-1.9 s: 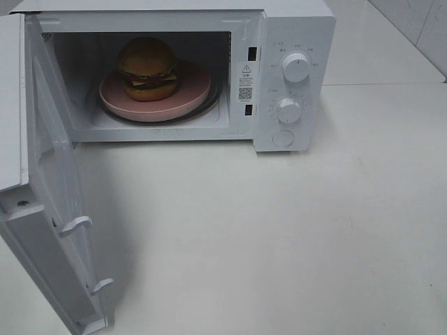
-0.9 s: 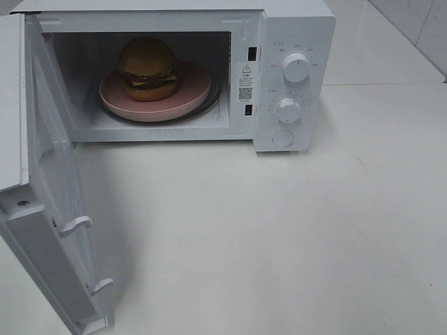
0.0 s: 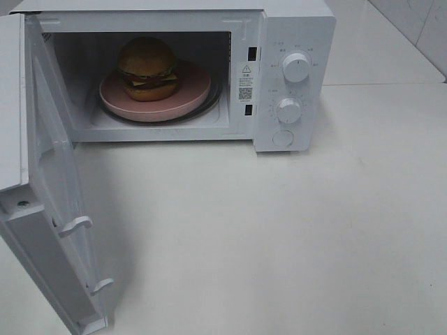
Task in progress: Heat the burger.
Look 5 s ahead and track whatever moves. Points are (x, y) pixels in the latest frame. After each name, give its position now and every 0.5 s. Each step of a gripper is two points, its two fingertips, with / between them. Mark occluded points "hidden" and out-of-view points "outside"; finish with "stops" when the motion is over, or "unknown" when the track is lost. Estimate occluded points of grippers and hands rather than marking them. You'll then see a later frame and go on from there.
white microwave door: (43, 169) (43, 169) (43, 169) (43, 169) (43, 169) (43, 169) (43, 169) (43, 169) (60, 164) (96, 146) (128, 118)
left gripper: outside outside outside outside outside outside outside outside outside (55, 121)/(60, 126) (106, 102)/(110, 107)

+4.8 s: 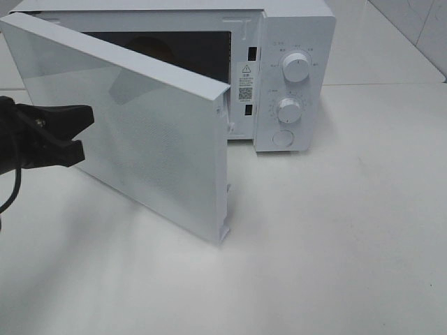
white microwave door: (124, 126) (134, 106) (142, 90) (142, 87) stops
left gripper: (88, 111)/(92, 117) (133, 89)/(138, 94) (175, 72)/(181, 75) (207, 70)/(213, 73) (224, 68)/(230, 71) (216, 76)/(237, 85) (175, 102)/(224, 115) (92, 130)/(154, 135) (10, 158)/(85, 155) outside outside

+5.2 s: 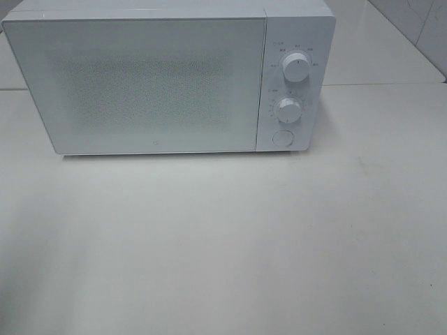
right gripper: outside outside outside outside outside outside outside outside outside (431, 72)/(446, 70) (406, 92)/(437, 89)

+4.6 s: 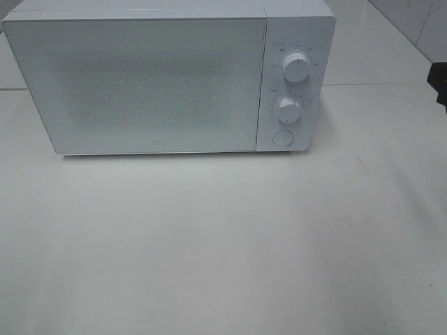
right gripper: (431, 72)/(446, 70) (397, 100)/(433, 96) (362, 128)/(420, 123) (328, 147)/(401, 141) (295, 134)/(364, 130) (275, 117)/(339, 114) (271, 98)/(332, 97) (263, 102)/(322, 101) (258, 114)/(316, 114) (261, 111)/(316, 111) (270, 110)/(308, 110)

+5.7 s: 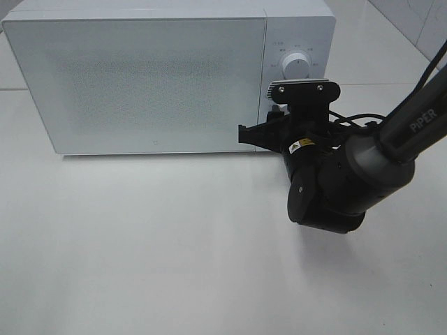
right gripper: (277, 110)/(301, 110) (279, 104)/(299, 117) (283, 102)/(294, 119) (287, 99)/(288, 122) (287, 99)/(288, 122) (287, 99)/(288, 122) (286, 98)/(286, 131) (287, 99)/(290, 143) (288, 102)/(298, 153) (277, 112)/(320, 143) (302, 132)/(346, 159)

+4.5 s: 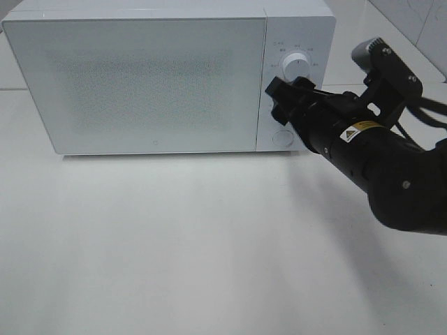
right gripper: (277, 112)/(320, 143) (302, 132)/(346, 159) (327, 153)/(373, 176) (382, 170)/(412, 192) (442, 178)/(446, 202) outside outside outside outside outside outside

